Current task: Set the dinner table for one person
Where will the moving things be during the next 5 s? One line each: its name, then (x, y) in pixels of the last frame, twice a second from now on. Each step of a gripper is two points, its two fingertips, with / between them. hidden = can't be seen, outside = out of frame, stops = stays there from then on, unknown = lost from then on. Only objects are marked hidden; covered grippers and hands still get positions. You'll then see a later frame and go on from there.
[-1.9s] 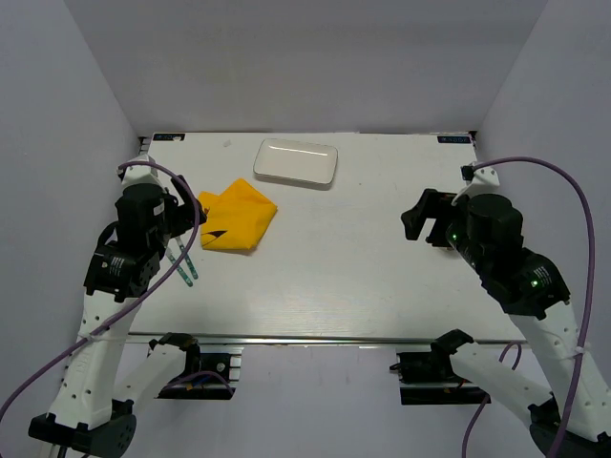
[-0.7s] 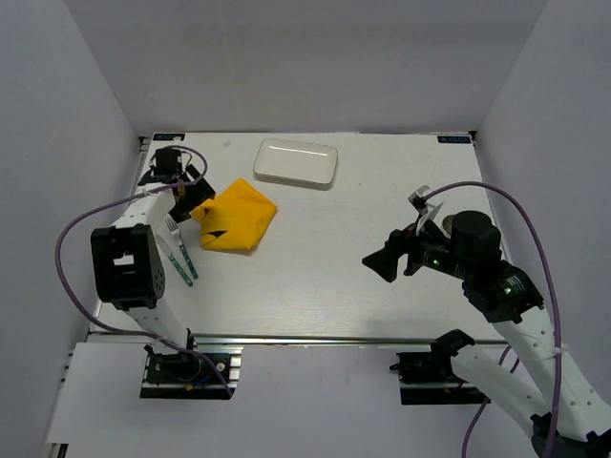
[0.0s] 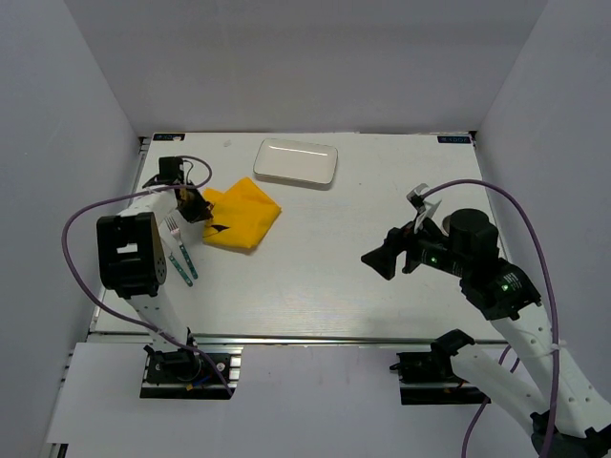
yellow Pikachu placemat: (241, 215) (241, 197) (266, 217) (277, 225) (277, 225) (277, 225) (277, 225) (277, 225) (274, 235) stops
robot's left gripper: (211, 216)/(211, 216) (241, 158)/(241, 158) (300, 261)/(310, 262) (267, 243)/(296, 236) (259, 253)/(289, 245) (251, 258)/(281, 251) (247, 259)/(278, 253) (241, 260)/(272, 252) (216, 281)/(242, 260) (229, 302)/(253, 282) (240, 308)/(264, 288)
robot's right gripper: (362, 256)/(383, 240) (363, 233)/(390, 231) (367, 227)/(394, 230) (344, 240)/(367, 241) (326, 214)/(341, 215) (329, 220)/(340, 221) (334, 224)/(335, 224) (315, 223)/(315, 223) (251, 272)/(262, 266) (304, 219)/(323, 221) (330, 230)/(342, 233)

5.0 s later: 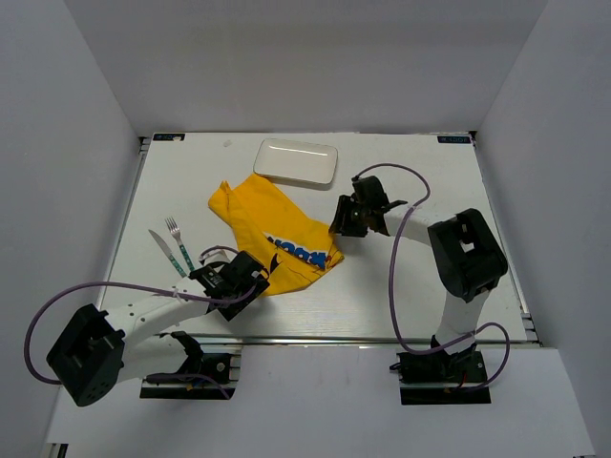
yellow Pikachu placemat: (274, 238) (274, 238) (275, 238) (277, 236) (288, 234) (313, 188) (304, 137) (305, 159) (316, 234) (315, 250) (314, 250)
robot's left gripper: (240, 308)/(264, 288) (241, 309)/(264, 288) (247, 302)/(260, 289) (260, 287)/(260, 287) (250, 269)/(250, 269) (222, 127)/(222, 127) (208, 71)/(208, 71) (209, 142)/(209, 142) (216, 253)/(235, 233) (242, 231)/(266, 213) (241, 246)/(266, 230)
robot's right gripper: (330, 230)/(342, 233) (333, 232)/(333, 232) (334, 232)/(334, 232) (334, 229)/(334, 229) (336, 213)/(336, 213) (407, 105)/(407, 105) (406, 90)/(406, 90) (421, 139)/(421, 139) (408, 219)/(432, 230) (368, 237)/(391, 247) (359, 239)/(384, 248)

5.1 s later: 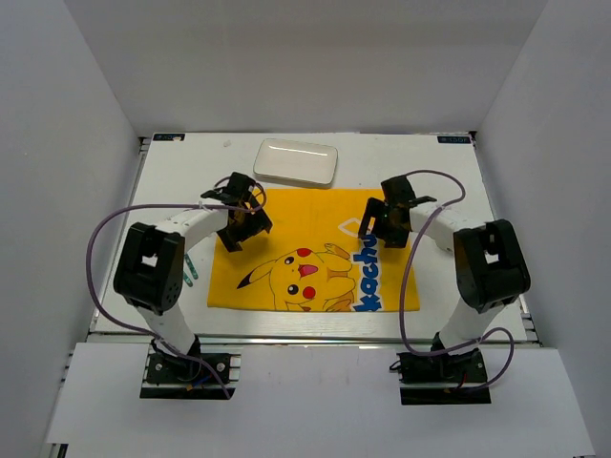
white rectangular plate: (296, 161) (296, 161) (296, 161) (296, 161) (296, 161) (296, 161) (296, 161) (295, 161) (290, 158) (312, 147) (320, 204)
robot's left gripper: (242, 247)/(266, 232) (244, 242)/(269, 228) (244, 242)/(268, 227) (247, 245)/(270, 229) (243, 245)/(267, 229) (237, 224)/(263, 209) (210, 223)/(240, 213) (199, 235)/(231, 226) stops
robot's right gripper: (360, 236)/(386, 245) (364, 228)/(389, 238) (366, 226)/(391, 235) (366, 221)/(391, 231) (366, 222)/(390, 232) (353, 200)/(375, 210) (329, 160)/(346, 168) (325, 170)/(327, 172) (322, 165)/(322, 165) (349, 154)/(350, 155) (358, 205)/(358, 206)

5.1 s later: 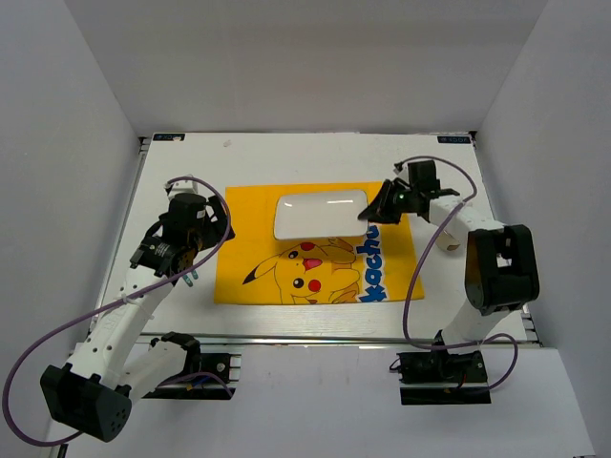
white rectangular plate: (321, 215) (321, 223) (317, 222) (315, 231) (314, 236) stops
metal cup: (453, 233) (453, 233) (453, 233) (453, 233) hidden hidden (453, 233) (453, 233) (453, 233) (435, 210) (384, 188)
robot's right gripper: (360, 215)/(360, 216) (360, 222)/(361, 222) (355, 223)/(356, 223) (352, 233)/(352, 234) (351, 237)/(352, 237) (345, 233)/(353, 239) (354, 214)/(373, 224) (415, 196)/(441, 209) (437, 218)/(456, 227) (438, 207)/(438, 207) (370, 181)/(370, 181)

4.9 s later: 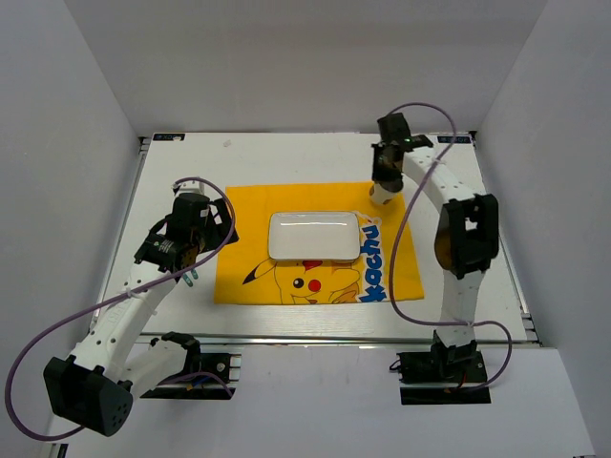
knife with green handle: (171, 258) (171, 258) (171, 258) (171, 258) (171, 258) (167, 258) (160, 260) (188, 232) (273, 216) (351, 228) (380, 234)
robot's left gripper: (201, 239)/(233, 230) (202, 239)/(233, 231) (196, 244)/(227, 233) (173, 255)/(198, 236) (163, 270)/(182, 250) (169, 278)/(177, 266) (172, 270)/(173, 267) (175, 253)/(177, 251) (277, 228)/(280, 227) (355, 245)/(358, 244) (385, 247)/(388, 247)
robot's right gripper: (379, 182)/(379, 182) (369, 184)/(369, 184) (354, 187)/(381, 187) (342, 208)/(368, 209) (331, 236)/(351, 236) (329, 237)/(347, 237) (330, 231)/(348, 229) (335, 231)/(354, 230) (381, 188)/(410, 193) (416, 178)/(450, 188) (428, 180)/(463, 191)

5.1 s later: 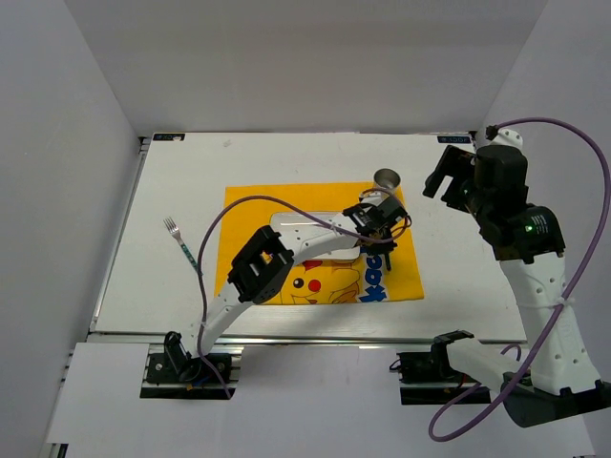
knife with green handle: (385, 235) (388, 243) (392, 250) stops
fork with green handle: (184, 247) (184, 247) (184, 247) (184, 247) (184, 247) (184, 247) (184, 247) (183, 247) (225, 222) (239, 242) (243, 250)
robot's left gripper: (385, 251)/(388, 251) (388, 258)/(391, 257) (394, 267)/(397, 266) (388, 268)/(408, 263) (351, 246)/(381, 238) (184, 234)/(205, 212) (177, 265)/(194, 246) (184, 251)/(184, 251) (222, 216)/(224, 216) (239, 252)/(240, 252) (244, 256)/(246, 255)
robot's right gripper: (430, 180)/(465, 191) (431, 183)/(465, 194) (429, 183)/(463, 194) (427, 184)/(461, 194) (422, 179)/(456, 188) (396, 195)/(425, 198) (390, 197)/(417, 200) (390, 194)/(417, 196) (385, 208)/(411, 215) stops

